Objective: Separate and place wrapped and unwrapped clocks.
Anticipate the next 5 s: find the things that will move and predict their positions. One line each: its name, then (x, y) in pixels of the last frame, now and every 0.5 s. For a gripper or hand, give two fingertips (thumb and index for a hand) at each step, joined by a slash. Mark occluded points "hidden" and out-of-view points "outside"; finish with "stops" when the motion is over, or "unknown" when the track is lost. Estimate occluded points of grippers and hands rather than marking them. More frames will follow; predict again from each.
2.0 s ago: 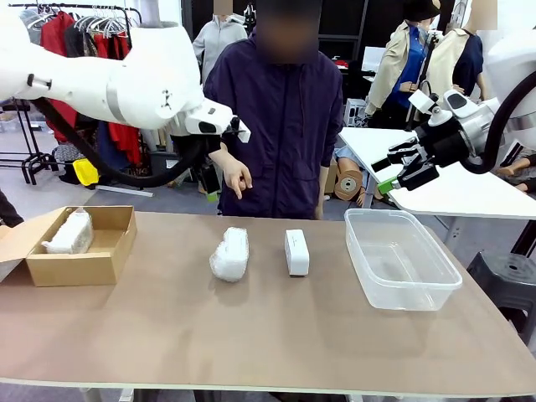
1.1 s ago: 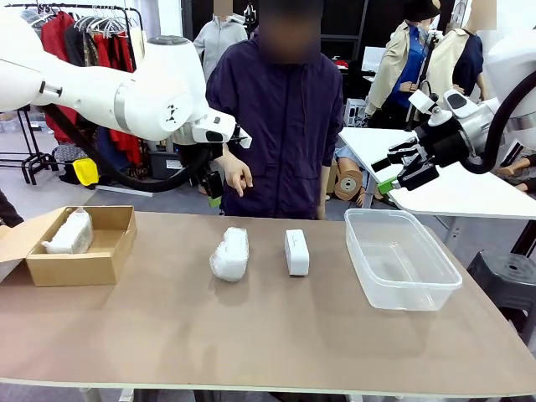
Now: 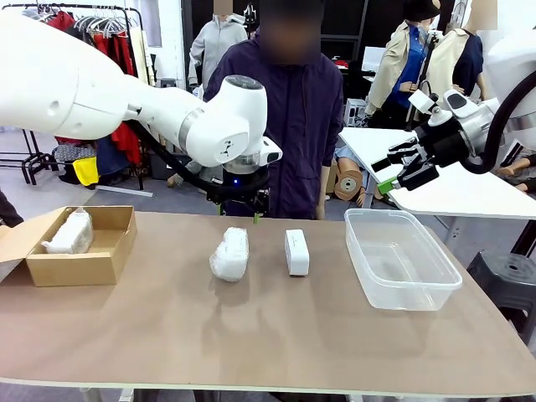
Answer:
bubble-wrapped clock: (230, 255) (230, 255) (230, 255) (230, 255) (230, 255) (230, 255) (230, 254) (231, 245) (238, 211) (244, 181) (246, 163)
hand on the left: (252, 186)/(242, 196) outside outside outside outside outside outside (228, 211)/(221, 219) (221, 216)/(215, 226) stops
robot's left gripper: (254, 220)/(222, 212) (252, 230)/(220, 222) (255, 227)/(222, 219) (254, 228)/(222, 220) (249, 239)/(216, 232) (247, 248)/(215, 242) (246, 258)/(219, 253) (242, 248)/(224, 244) (252, 212)/(233, 209) (256, 174)/(236, 170) (260, 162)/(240, 158)

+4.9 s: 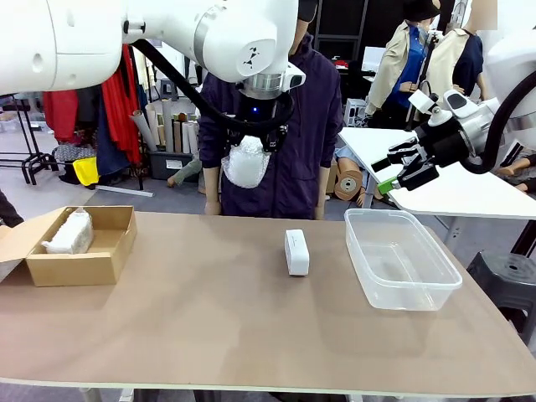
bubble-wrapped clock: (246, 162) (245, 165) (245, 165) (245, 165) (245, 165) (232, 168) (180, 152) (137, 141) (107, 168) (107, 202) (107, 208)
robot's left gripper: (260, 161)/(240, 157) (259, 164)/(239, 160) (259, 164)/(239, 160) (259, 164)/(239, 160) (259, 164)/(239, 160) (247, 166)/(227, 162) (196, 152)/(176, 148) (153, 141)/(132, 136) (115, 167)/(93, 163) (118, 202)/(95, 201) (118, 205)/(95, 206)

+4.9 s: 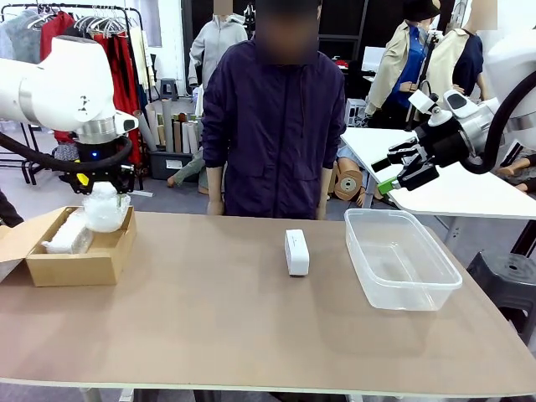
bubble-wrapped clock: (106, 208) (108, 209) (103, 216) (99, 223) (98, 230) (98, 236) (99, 239) stops
hand on the left: (224, 215)/(218, 226) (224, 215)/(218, 226) (222, 215)/(216, 226) (221, 215)/(215, 226) (221, 215)/(215, 226) (221, 215)/(215, 226) (222, 215)/(216, 226) (223, 215)/(217, 226) (222, 215)/(216, 226) (218, 214)/(212, 225) (209, 214)/(203, 225)
hand on the right: (317, 220)/(320, 231) (317, 220)/(320, 231) (316, 220)/(319, 231) (315, 220)/(318, 231) (315, 220)/(319, 231) (316, 220)/(319, 231) (316, 220)/(319, 231) (317, 220)/(320, 231) (315, 220)/(318, 231) (312, 220)/(316, 231) (304, 220)/(307, 230)
robot's left gripper: (117, 205)/(94, 205) (119, 207)/(96, 207) (116, 210)/(95, 208) (109, 221)/(88, 220) (110, 233)/(90, 233) (112, 237)/(93, 235) (112, 240)/(92, 238) (119, 232)/(85, 229) (119, 215)/(83, 215) (121, 215)/(84, 214) (124, 215)/(88, 213)

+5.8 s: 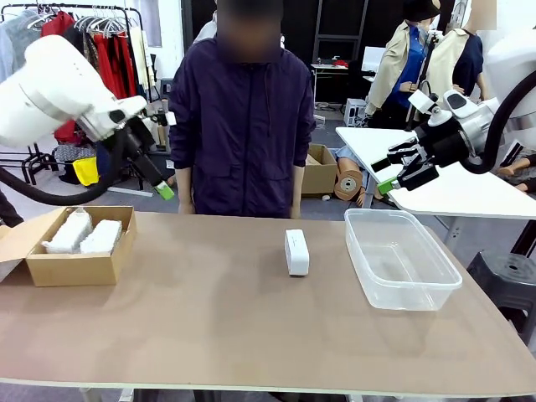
hand on the left: (194, 214)/(188, 225) (193, 214)/(187, 225) (193, 214)/(187, 225) (192, 214)/(187, 225) (192, 214)/(186, 224) (193, 214)/(187, 224) (196, 214)/(190, 224) (200, 214)/(194, 224) (204, 214)/(198, 224) (205, 212)/(200, 222) (211, 211)/(206, 219)
hand on the right: (291, 219)/(294, 229) (289, 218)/(293, 229) (293, 217)/(297, 226) (301, 207)/(305, 212) (287, 178)/(296, 188) (276, 175)/(292, 198) (278, 174)/(293, 197) (279, 174)/(293, 197) (281, 173)/(293, 197) (287, 176)/(297, 198) (293, 176)/(301, 197)
robot's left gripper: (170, 197)/(163, 191) (162, 179)/(174, 166) (168, 172)/(176, 156) (164, 171)/(168, 152) (157, 169)/(160, 151) stops

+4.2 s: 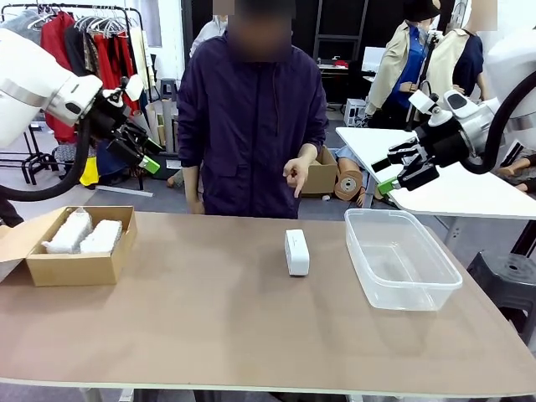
hand on the left: (204, 213)/(198, 223) (206, 212)/(201, 221) (214, 210)/(209, 217) (217, 211)/(212, 219) (219, 212)/(214, 220) stops
hand on the right: (284, 175)/(296, 198) (289, 177)/(298, 199) (296, 176)/(303, 197) (294, 174)/(301, 195) (293, 172)/(298, 193) (291, 170)/(296, 191) (292, 172)/(298, 193) (294, 172)/(300, 195) (295, 173)/(300, 196) (296, 174)/(301, 196) outside
robot's right gripper: (373, 170)/(379, 188) (373, 170)/(379, 188) (370, 171)/(376, 188) (339, 170)/(335, 185) (346, 201)/(336, 211) (355, 205)/(343, 217) (356, 206)/(344, 218) (340, 210)/(326, 222) (314, 213)/(291, 224) (319, 221)/(289, 231) (316, 238)/(285, 245)

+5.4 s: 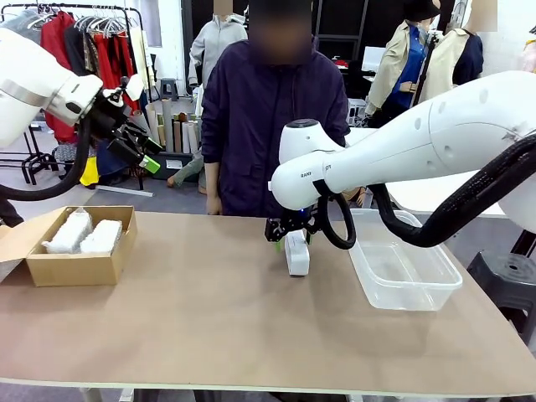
unwrapped white clock: (296, 252) (296, 252) (296, 252) (296, 252) (296, 248) (297, 228) (295, 193) (293, 167) (295, 159) stops
hand on the left: (222, 214)/(216, 222) (222, 214)/(216, 222) (223, 214)/(217, 222) (223, 214)/(217, 222) (222, 214)/(216, 222) (216, 214)/(211, 222) (207, 213)/(202, 222) (201, 212)/(195, 221) (197, 212)/(192, 222) stops
hand on the right: outside outside outside outside outside outside (301, 218)/(305, 229) (294, 219)/(298, 229) (291, 219)/(294, 229) stops
robot's right gripper: (309, 244)/(279, 250) (309, 245)/(278, 251) (307, 250)/(277, 255) (306, 253)/(283, 254) (304, 253)/(287, 253) (305, 231)/(288, 234) (302, 191)/(284, 193) (298, 164)/(281, 166) (303, 156)/(286, 157) stops

